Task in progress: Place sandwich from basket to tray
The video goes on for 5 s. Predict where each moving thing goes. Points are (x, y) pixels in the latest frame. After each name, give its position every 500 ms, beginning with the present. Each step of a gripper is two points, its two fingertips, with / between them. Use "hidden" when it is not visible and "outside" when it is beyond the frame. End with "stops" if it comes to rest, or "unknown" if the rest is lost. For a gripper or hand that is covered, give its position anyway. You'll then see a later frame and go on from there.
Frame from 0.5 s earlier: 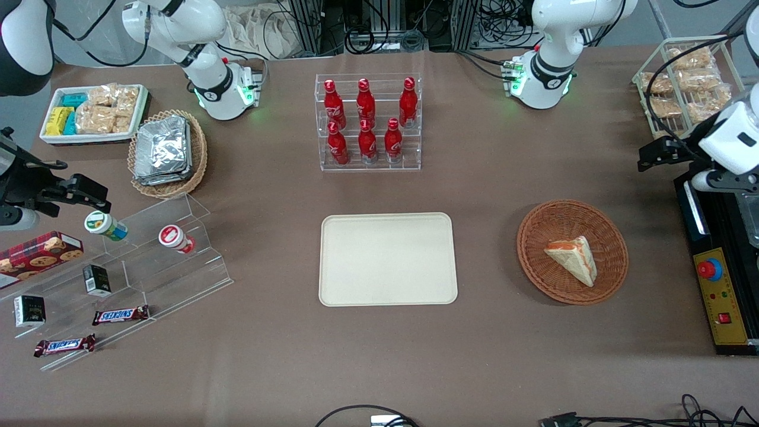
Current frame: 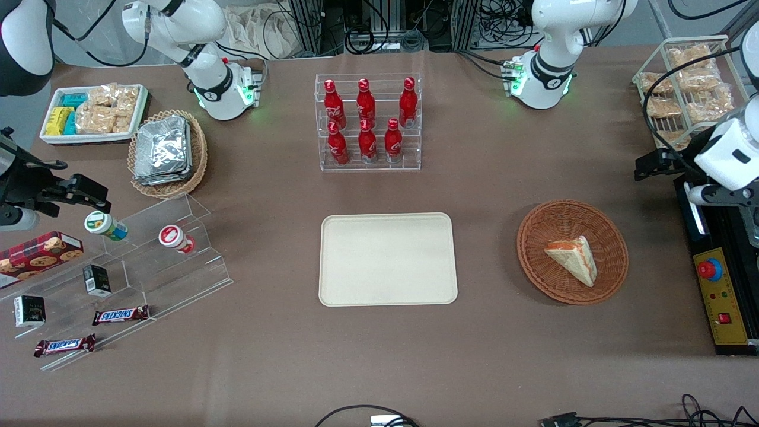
triangular sandwich: (574, 259) (574, 259) (574, 259) (574, 259) (574, 259) (568, 260) (543, 250) hidden hidden (431, 266) (431, 266)
gripper: (638, 176)/(685, 176) (629, 204)/(664, 190) (595, 242)/(616, 217) (570, 256)/(588, 231) (574, 264)/(590, 239) (580, 262)/(586, 252) (548, 249)/(553, 245) (457, 242)/(464, 240) (432, 258)/(439, 257) (428, 255)/(458, 251) (477, 215)/(514, 208)

